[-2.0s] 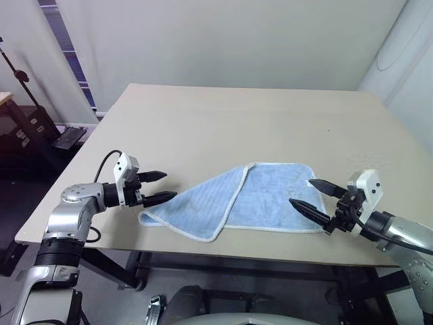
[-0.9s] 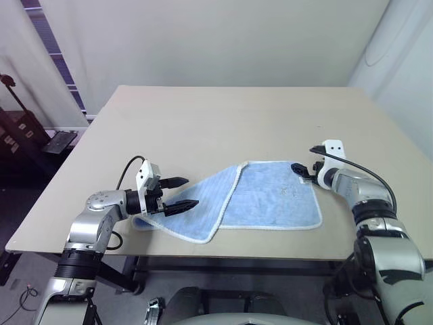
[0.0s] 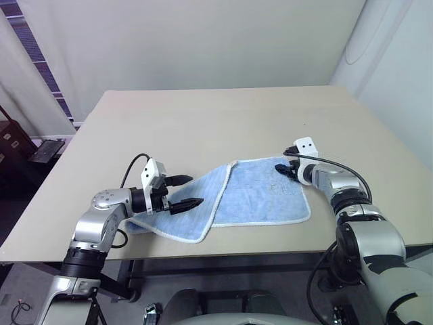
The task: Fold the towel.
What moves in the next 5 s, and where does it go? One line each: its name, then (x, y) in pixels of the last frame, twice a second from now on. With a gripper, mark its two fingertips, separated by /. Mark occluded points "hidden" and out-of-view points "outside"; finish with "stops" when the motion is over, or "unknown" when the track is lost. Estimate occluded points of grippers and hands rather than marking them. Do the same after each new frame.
light blue towel: (225, 198) (227, 194) (255, 160) (262, 157) (268, 154) (272, 154) (276, 158) (256, 130) (257, 119) (251, 168) (247, 210)
left gripper: (194, 178)/(204, 200) (194, 177)/(204, 198) (214, 186)/(223, 210) (225, 194)/(232, 214) (236, 202)/(241, 218) (233, 194)/(234, 199) (212, 152)/(212, 154) (176, 84)/(177, 86) (170, 74)/(172, 76) (160, 132)/(160, 134) (146, 189)/(147, 191)
right gripper: (275, 167)/(287, 167) (283, 145)/(286, 146) (300, 100)/(302, 100) (308, 93)/(310, 93) (316, 87)/(318, 87) (323, 89)/(325, 89) (334, 99)/(336, 99) (335, 95)/(337, 95) (337, 86)/(339, 87) (335, 153)/(337, 154) (338, 211)/(340, 212)

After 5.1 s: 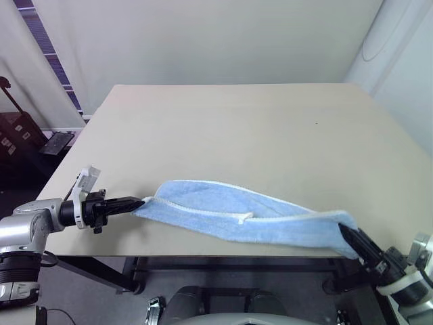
light blue towel: (246, 218) (249, 213) (250, 212) (250, 213) (250, 213) (250, 213) (251, 212) (251, 212) (259, 211) (296, 207) (283, 206)
left gripper: (143, 200)/(145, 202) (152, 179)/(153, 181) (162, 171)/(162, 173) (162, 163)/(169, 168) (175, 147)/(183, 155) (198, 163)/(204, 175) (200, 164)/(206, 176) stops
right gripper: (338, 223)/(340, 223) (336, 212)/(339, 213) (330, 207)/(333, 208) (325, 202)/(340, 204) (342, 192)/(343, 202) (299, 224)/(294, 238) (313, 220)/(312, 238) (327, 217)/(329, 237) (339, 218)/(341, 228) (385, 207)/(387, 210) (341, 206)/(343, 208)

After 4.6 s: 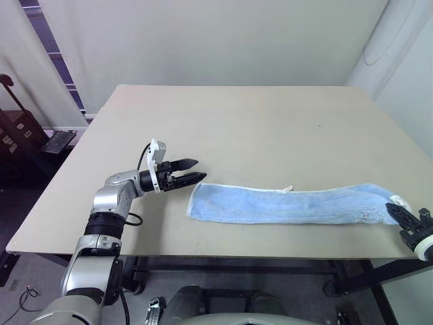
light blue towel: (298, 205) (279, 206) (260, 208) (255, 209) stops
left gripper: (199, 161)/(207, 174) (200, 161)/(208, 174) (200, 161)/(209, 175) (214, 159)/(220, 171) (232, 164)/(236, 173) (247, 181)/(249, 186) (262, 197)/(262, 200) (210, 182)/(213, 186) (191, 199)/(195, 197) (193, 211)/(200, 206) (203, 210)/(210, 201)
right gripper: (386, 203)/(388, 206) (330, 207)/(331, 209) (274, 210)/(275, 211) (274, 199)/(280, 198) (288, 189)/(297, 186) (283, 192)/(289, 190) (278, 195)/(281, 194) (268, 185)/(270, 184) (262, 187)/(265, 186) (263, 189)/(266, 188) (267, 185)/(269, 184)

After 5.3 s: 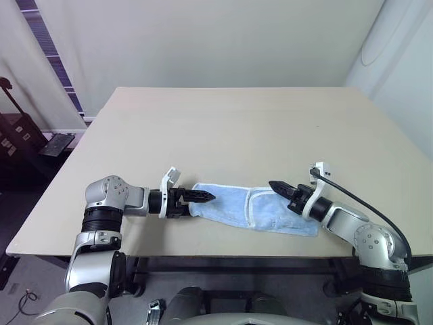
light blue towel: (255, 210) (258, 209) (260, 204) (278, 207) (284, 208) (283, 207) (283, 207) (282, 207) (283, 207) (284, 207) (285, 210)
left gripper: (209, 208)/(216, 197) (208, 201)/(210, 199) (214, 190)/(215, 188) (262, 203)/(264, 202) (291, 215)/(293, 214) (291, 210)/(292, 209) (293, 201)/(295, 206) (302, 175)/(306, 192) (275, 164)/(279, 178) (265, 187)/(266, 189) (279, 209)/(281, 214)
right gripper: (269, 182)/(271, 181) (271, 181)/(273, 181) (292, 183)/(294, 182) (316, 179)/(319, 178) (335, 178)/(337, 178) (338, 180)/(340, 179) (329, 175)/(331, 174) (311, 166)/(314, 165) (294, 166)/(297, 164) (285, 176)/(288, 175) (282, 201)/(286, 200)

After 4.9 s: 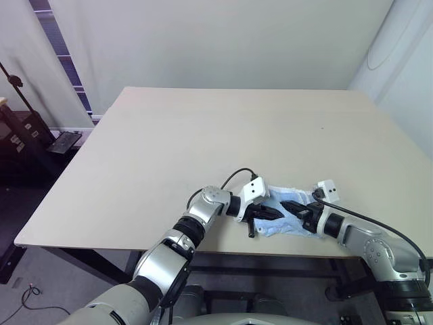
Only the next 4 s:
light blue towel: (286, 211) (284, 209) (284, 208) (278, 206) (308, 190) (362, 165) (383, 169) (380, 181) (382, 183)
left gripper: (282, 214)/(284, 217) (267, 189)/(269, 204) (241, 181)/(243, 206) (237, 182)/(241, 209) (242, 181)/(245, 208) (245, 179)/(249, 206) (249, 178)/(253, 205) (249, 177)/(253, 204) (244, 172)/(249, 197)
right gripper: (280, 202)/(283, 201) (290, 199)/(299, 197) (305, 206)/(311, 209) (288, 204)/(295, 210) (314, 188)/(320, 193) (368, 164)/(372, 167) (385, 169)/(387, 171) (378, 184)/(384, 188) (404, 191)/(403, 201)

